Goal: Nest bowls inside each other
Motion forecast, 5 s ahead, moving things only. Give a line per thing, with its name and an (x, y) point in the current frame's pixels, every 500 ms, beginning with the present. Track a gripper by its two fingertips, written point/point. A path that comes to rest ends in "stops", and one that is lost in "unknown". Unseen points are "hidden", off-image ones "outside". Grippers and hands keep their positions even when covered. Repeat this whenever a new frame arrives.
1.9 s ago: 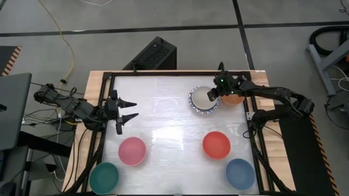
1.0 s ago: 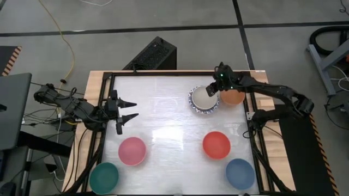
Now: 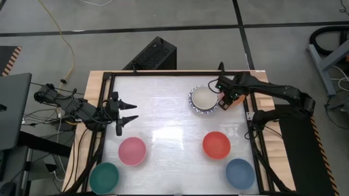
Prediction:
orange bowl: (232, 95) (232, 95) (232, 95) (232, 95) (232, 94) (232, 91) (230, 83) (227, 76) (216, 73) (205, 78) (203, 88)
robot's right gripper: (227, 100)/(231, 96) (228, 105)/(231, 100) (225, 104)/(228, 100) (226, 106)/(229, 102) (227, 104)/(228, 103) (228, 102)/(228, 102) (223, 93)/(223, 93) (218, 85)/(218, 85) (210, 85)/(210, 85) (202, 93)/(202, 92) (204, 103)/(204, 102)

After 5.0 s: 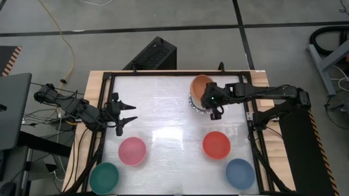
orange bowl: (203, 88) (206, 90) (206, 92) stops

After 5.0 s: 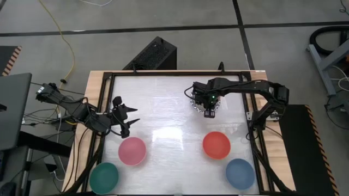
robot's right gripper: (206, 108)/(207, 106) (205, 105)/(205, 102) (206, 106)/(207, 102) (214, 99)/(214, 98) (210, 101)/(210, 101) (209, 101)/(209, 101) (221, 116)/(221, 116) (225, 132)/(228, 130) (223, 133)/(228, 127) (221, 134)/(226, 128) (221, 136)/(226, 130)

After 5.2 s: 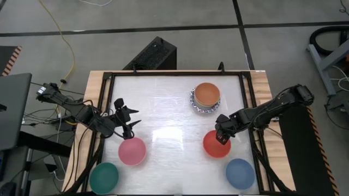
red bowl: (217, 144) (217, 143) (215, 143) (209, 139) (208, 126) (207, 112) (209, 97) (211, 89) stops
robot's right gripper: (222, 135)/(226, 131) (223, 134)/(223, 133) (220, 135)/(220, 134) (213, 130)/(214, 130) (214, 118)/(214, 118) (213, 104)/(213, 103) (218, 90)/(218, 90) (220, 87)/(220, 87) stops

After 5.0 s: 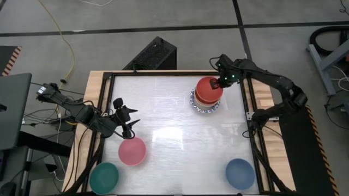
robot's right gripper: (218, 87)/(219, 86) (217, 90)/(217, 90) (215, 91)/(217, 91) (213, 93)/(217, 91) (216, 87)/(219, 86) (217, 89)/(218, 88) (218, 90)/(219, 89) (218, 90)/(219, 90) (232, 109)/(233, 108) (240, 137)/(243, 135) (249, 161)/(254, 158)

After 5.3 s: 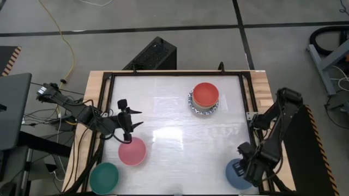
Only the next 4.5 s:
blue bowl: (240, 174) (240, 174) (240, 174) (240, 174) (240, 174) (240, 174) (237, 174) (230, 173) (219, 167) (204, 151)
robot's right gripper: (246, 167)/(251, 164) (246, 164)/(254, 160) (247, 162)/(255, 158) (246, 162)/(254, 157) (243, 166)/(250, 161) (243, 165)/(250, 160) (243, 169)/(249, 164) (243, 167)/(243, 166) (226, 159)/(226, 158) (209, 141)/(210, 141)

